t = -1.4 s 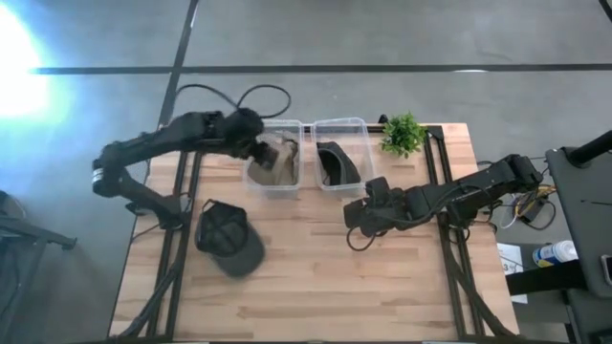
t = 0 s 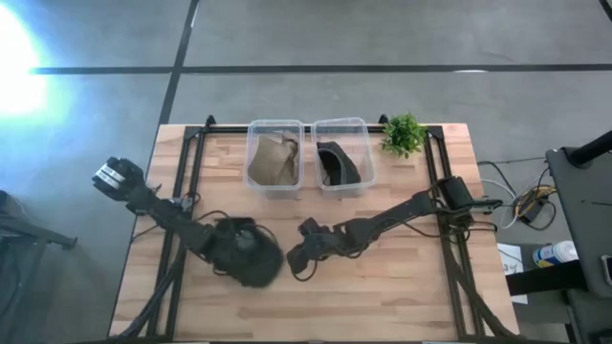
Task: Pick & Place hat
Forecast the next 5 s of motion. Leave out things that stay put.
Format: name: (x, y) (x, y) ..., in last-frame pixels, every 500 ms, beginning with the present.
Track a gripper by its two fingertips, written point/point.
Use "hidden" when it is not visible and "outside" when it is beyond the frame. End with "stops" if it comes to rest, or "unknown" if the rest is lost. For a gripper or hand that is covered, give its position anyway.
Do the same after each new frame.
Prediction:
dark gray baseball cap: (250, 253) (261, 257) (273, 261) (285, 265) (296, 254) (308, 243) (311, 246) (313, 246) (316, 247) (317, 253) (321, 255)
robot's left gripper: (247, 261)/(252, 268) (266, 262)/(270, 268) (278, 264)/(283, 270) (291, 259)/(295, 264) (292, 241)/(296, 247) (287, 245)/(291, 252) (293, 262)/(298, 267) (300, 261)/(305, 267) (309, 267)/(314, 271) (319, 281)/(323, 287) (322, 275)/(327, 282)
robot's right gripper: (287, 254)/(295, 248) (298, 258)/(306, 251) (298, 268)/(305, 260) (300, 273)/(304, 267) (322, 255)/(322, 255) (329, 245)/(331, 242) (336, 263)/(346, 256) (335, 280)/(346, 279) (334, 281)/(344, 281) (332, 264)/(341, 265) (336, 261)/(337, 261)

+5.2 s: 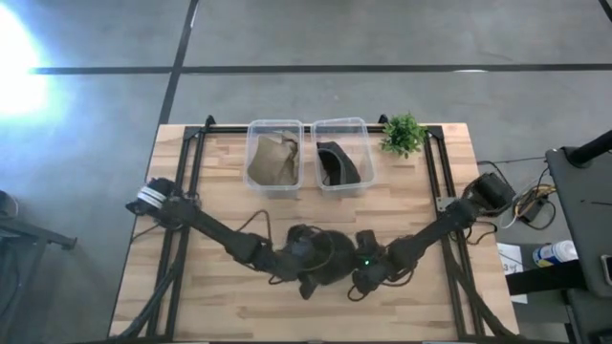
dark gray baseball cap: (323, 255) (333, 195) (342, 135) (337, 153) (337, 157) stops
robot's left gripper: (323, 270)/(327, 278) (305, 222)/(308, 231) (291, 212)/(294, 221) (289, 211)/(292, 219) (289, 211)/(292, 219) (288, 209)/(292, 216) (290, 215)/(293, 223) (296, 232)/(295, 241) (296, 228)/(293, 236) (264, 217)/(258, 225) (240, 213)/(233, 221)
robot's right gripper: (341, 256)/(341, 256) (355, 199)/(355, 199) (367, 141)/(367, 141) (355, 158)/(355, 158) (352, 163)/(353, 163) (348, 161)/(356, 157) (339, 184)/(344, 175) (368, 196)/(372, 189) (385, 211)/(382, 202) (394, 215)/(390, 208) (389, 207)/(386, 201)

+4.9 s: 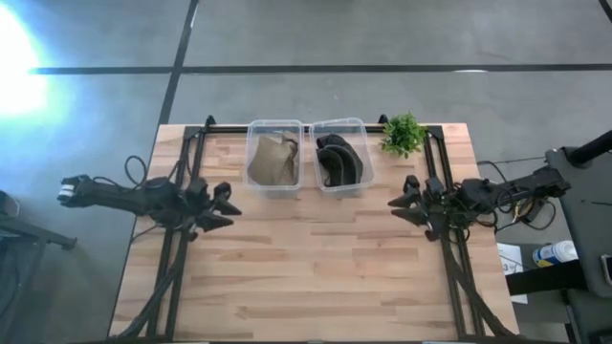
robot's right gripper: (391, 212)/(388, 205) (381, 207)/(381, 201) (379, 215)/(379, 209) (379, 215)/(379, 209) (379, 215)/(379, 209) (379, 215)/(379, 209) (379, 215)/(379, 209) (381, 211)/(381, 205) (388, 210)/(387, 203) stops

